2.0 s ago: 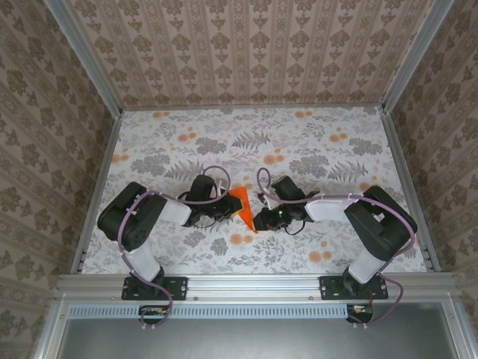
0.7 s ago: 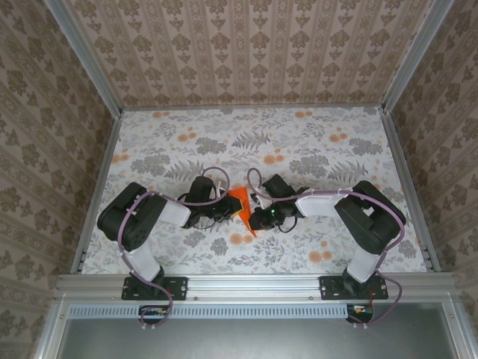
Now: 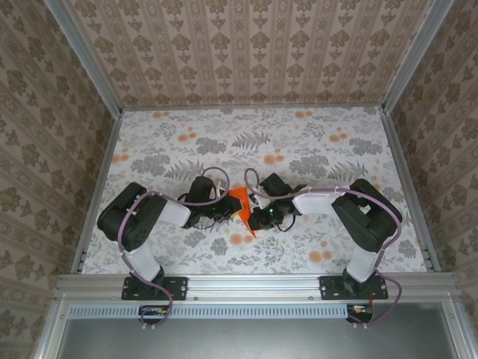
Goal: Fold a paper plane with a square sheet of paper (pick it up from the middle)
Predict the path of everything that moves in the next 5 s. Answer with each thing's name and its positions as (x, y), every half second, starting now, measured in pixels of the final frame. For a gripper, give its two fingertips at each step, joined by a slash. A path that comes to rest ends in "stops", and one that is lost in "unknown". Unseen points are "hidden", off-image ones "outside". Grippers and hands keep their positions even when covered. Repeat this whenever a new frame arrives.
robot's right gripper: (249, 229)/(250, 229) (250, 226)/(251, 226) (249, 226)/(252, 224) (252, 228)/(256, 227) (252, 228)/(254, 228) (250, 221)/(254, 220) (247, 227)/(247, 227) (248, 228)/(248, 228) (243, 223)/(243, 223) stops

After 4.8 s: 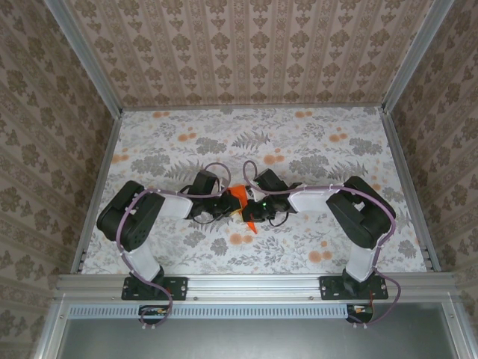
robot's left gripper: (240, 208)/(240, 208) (240, 209)/(240, 209) (239, 209)/(239, 209) (239, 209)/(239, 209) (238, 209)/(238, 209) (237, 209)/(239, 208) (236, 205)/(240, 204) (230, 204)/(232, 203) (213, 193)/(214, 192) (220, 192)/(221, 192) (233, 201)/(234, 201)
robot's right gripper: (242, 220)/(243, 220) (243, 221)/(243, 221) (247, 227)/(247, 227) (256, 237)/(257, 237) (249, 221)/(249, 221) stops

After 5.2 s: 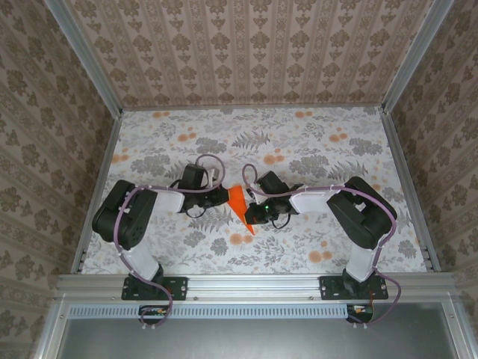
orange paper plane: (236, 205) (236, 205) (237, 207) (238, 207) (238, 207) (238, 207) (238, 207) (237, 207) (238, 205) (247, 200) (250, 201)
robot's left gripper: (228, 197)/(228, 197) (213, 186)/(214, 186) (212, 182)/(215, 181) (207, 194)/(224, 189) (215, 199)/(240, 196) (224, 205)/(245, 202) (226, 207)/(243, 203) (226, 210)/(236, 207) (228, 207)/(228, 207) (243, 187)/(243, 187) (238, 200)/(238, 199)
robot's right gripper: (247, 223)/(247, 223) (247, 223)/(247, 223) (247, 223)/(247, 223) (247, 199)/(261, 200) (271, 188)/(294, 191) (273, 188)/(296, 192) (273, 189)/(296, 193) (273, 191)/(295, 195) (273, 192)/(295, 196) (275, 189)/(296, 193) (261, 200)/(273, 201)

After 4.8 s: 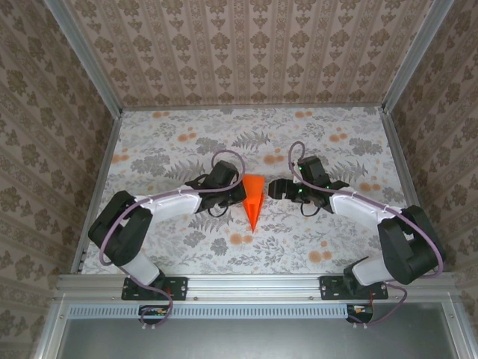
robot's left gripper: (243, 194)/(243, 194) (236, 202)/(236, 202) (237, 201)/(237, 201) (236, 201)/(236, 201) (236, 201)/(236, 201) (237, 202)/(237, 201) (237, 202)/(237, 201) (237, 202)/(237, 202) (237, 201)/(237, 201) (236, 202)/(240, 200) (208, 196)/(224, 186)
robot's right gripper: (270, 191)/(287, 193) (246, 205)/(255, 204) (244, 207)/(253, 206) (245, 205)/(254, 204) (244, 202)/(252, 200) (246, 207)/(256, 205) (245, 207)/(258, 205) (244, 209)/(259, 206) (245, 213)/(257, 212) (246, 212)/(254, 211) (249, 211)/(254, 210)

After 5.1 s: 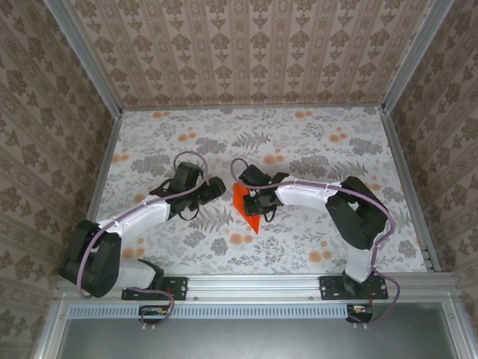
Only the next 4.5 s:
orange paper plane: (247, 205) (250, 186) (255, 170) (257, 165) (257, 164) stops
robot's left gripper: (203, 198)/(221, 188) (187, 207)/(208, 194) (182, 208)/(204, 195) (181, 209)/(202, 196) (168, 204)/(190, 191) (124, 188)/(148, 174) (129, 188)/(154, 180) (138, 176)/(163, 172) (144, 174)/(169, 173) (145, 170)/(170, 170)
robot's right gripper: (248, 211)/(254, 210) (253, 200)/(254, 200) (260, 170)/(262, 170) (260, 172)/(263, 172) (258, 168)/(268, 168) (295, 137)/(322, 143) (339, 169)/(366, 176) (324, 163)/(351, 166) stops

